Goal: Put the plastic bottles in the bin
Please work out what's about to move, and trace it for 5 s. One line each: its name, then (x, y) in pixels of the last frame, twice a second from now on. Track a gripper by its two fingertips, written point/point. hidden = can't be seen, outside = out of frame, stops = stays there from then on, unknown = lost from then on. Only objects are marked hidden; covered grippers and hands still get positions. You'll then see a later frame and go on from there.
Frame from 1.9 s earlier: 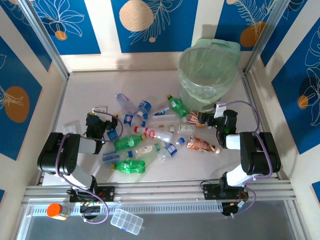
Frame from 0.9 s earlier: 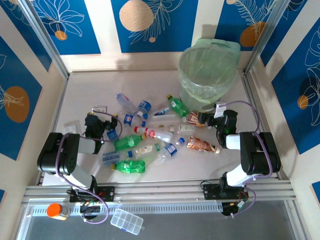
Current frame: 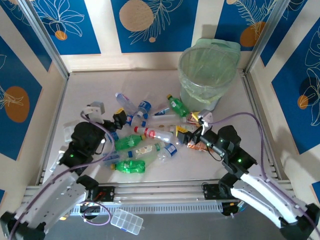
clear bottle with blue label and blue cap: (170, 150) (170, 150) (170, 150) (170, 150) (172, 151) (173, 151) (174, 151) (175, 144) (185, 109) hidden hidden
robot's left gripper: (100, 106)/(119, 107) (85, 134)/(102, 126) (97, 140)/(116, 136) (96, 139)/(115, 137) (97, 138)/(116, 137) (99, 139)/(117, 137) (98, 138)/(116, 137) (96, 139)/(113, 139) (104, 131)/(121, 132) (108, 126)/(125, 129) (109, 128)/(127, 132)
robot's right gripper: (180, 122)/(197, 113) (186, 119)/(205, 119) (177, 143)/(189, 148) (168, 145)/(181, 157) (171, 145)/(180, 154) (173, 147)/(180, 153) (174, 148)/(182, 152) (172, 143)/(181, 144) (182, 106)/(191, 106) (206, 62)/(214, 65) (202, 69)/(210, 71)

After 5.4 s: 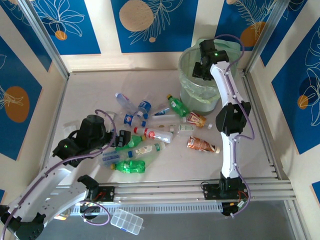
clear bottle with white and green label: (147, 150) (147, 150) (147, 150) (147, 150) (147, 150) (147, 150) (147, 150) hidden hidden (142, 158) (147, 158)
robot's left gripper: (109, 128)/(127, 131) (110, 128)/(128, 131) (107, 127)/(125, 129) (103, 127)/(122, 128) (98, 130)/(118, 129) (99, 136)/(118, 135) (90, 136)/(111, 133) (80, 134)/(101, 130) stops
robot's right gripper: (201, 75)/(208, 77) (198, 86)/(206, 87) (195, 85)/(209, 86) (199, 65)/(217, 67) (179, 92)/(198, 89) (174, 144)/(188, 137) (144, 169)/(147, 156) (135, 172)/(134, 159) (132, 170)/(132, 156) (134, 171)/(133, 159) (136, 170)/(135, 159)

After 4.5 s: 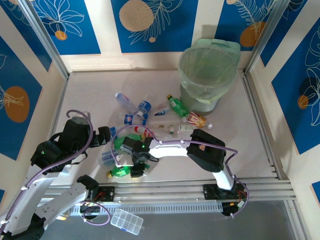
green bottle with yellow cap: (126, 170) (126, 169) (129, 167) (129, 157) (139, 134) (171, 79) (183, 69) (190, 70) (198, 71) hidden hidden
clear bottle with white and green label: (142, 158) (147, 158) (150, 157) stops
robot's left gripper: (82, 133)/(103, 129) (82, 133)/(103, 129) (83, 133)/(104, 129) (86, 130)/(107, 127) (93, 120)/(113, 119) (111, 127)/(129, 126) (112, 126)/(130, 126) (112, 126)/(131, 126) (113, 127)/(131, 127) stops
robot's right gripper: (134, 171)/(133, 159) (136, 170)/(135, 159) (139, 168)/(138, 157) (139, 159)/(139, 148) (151, 137)/(155, 125) (174, 90)/(184, 82) (200, 65)/(212, 63) (203, 76)/(214, 74) (202, 83)/(213, 81) (199, 91)/(211, 89) (200, 78)/(215, 76)

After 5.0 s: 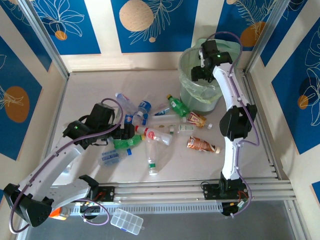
clear bottle with white and green label: (151, 157) (151, 157) (151, 157) (151, 157) (151, 157) (149, 156) (144, 148) (140, 125) (147, 109) (148, 106) (150, 106)
robot's left gripper: (112, 129)/(130, 129) (117, 136)/(134, 136) (119, 143)/(136, 145) (141, 148)/(158, 151) (145, 147)/(160, 147) (147, 146)/(156, 146) (141, 138)/(150, 139) (130, 112)/(138, 111) (140, 96)/(143, 95) (143, 93)/(144, 92) (143, 96)/(144, 96)
robot's right gripper: (200, 78)/(215, 76) (195, 65)/(212, 63) (183, 100)/(199, 96) (189, 118)/(203, 120) (196, 118)/(210, 121) (196, 118)/(210, 121) (184, 117)/(197, 116) (164, 118)/(175, 114) (152, 114)/(159, 111) (150, 102)/(150, 103) (147, 104)/(147, 106)

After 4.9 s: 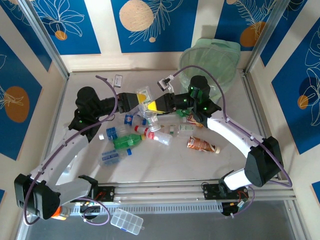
clear bottle with white and green label: (148, 107) (157, 101) (166, 95) (199, 69) (209, 64) (205, 63) hidden hidden hidden hidden hidden
robot's left gripper: (143, 95)/(144, 95) (143, 100)/(146, 100) (126, 108)/(137, 107) (118, 120)/(132, 120) (118, 122)/(132, 122) (120, 123)/(134, 122) (120, 123)/(135, 122) (119, 123)/(134, 122) (117, 125)/(132, 123) (114, 126)/(129, 125) (111, 132)/(127, 131)
robot's right gripper: (147, 103)/(147, 105) (148, 106)/(149, 108) (167, 91)/(172, 91) (199, 67)/(208, 69) (209, 63)/(218, 67) (208, 55)/(217, 58) (198, 72)/(206, 75) (197, 79)/(208, 82) (198, 72)/(213, 76) (198, 59)/(215, 62) (170, 91)/(184, 84)

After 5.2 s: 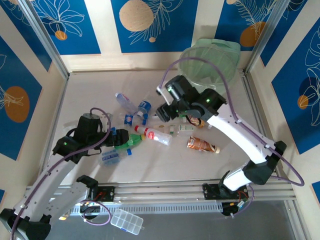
brown coffee bottle with cream cap: (202, 145) (202, 145) (202, 145) (202, 145) (202, 145) (202, 145) (196, 143) (189, 138) (175, 114) (186, 76) (206, 51)
robot's left gripper: (111, 135)/(126, 134) (108, 138)/(124, 136) (109, 138)/(125, 136) (111, 138)/(127, 135) (112, 136)/(127, 133) (112, 135)/(127, 132) (114, 134)/(129, 132) (120, 131)/(134, 132) (111, 133)/(127, 134) (112, 120)/(129, 122) (139, 115)/(155, 119)
robot's right gripper: (165, 108)/(178, 99) (173, 134)/(186, 128) (196, 139)/(212, 144) (213, 141)/(217, 157) (207, 138)/(208, 152) (206, 141)/(207, 150) (207, 139)/(209, 148) (189, 133)/(196, 138) (170, 112)/(179, 111) (182, 70)/(193, 70) (206, 40)/(216, 44)

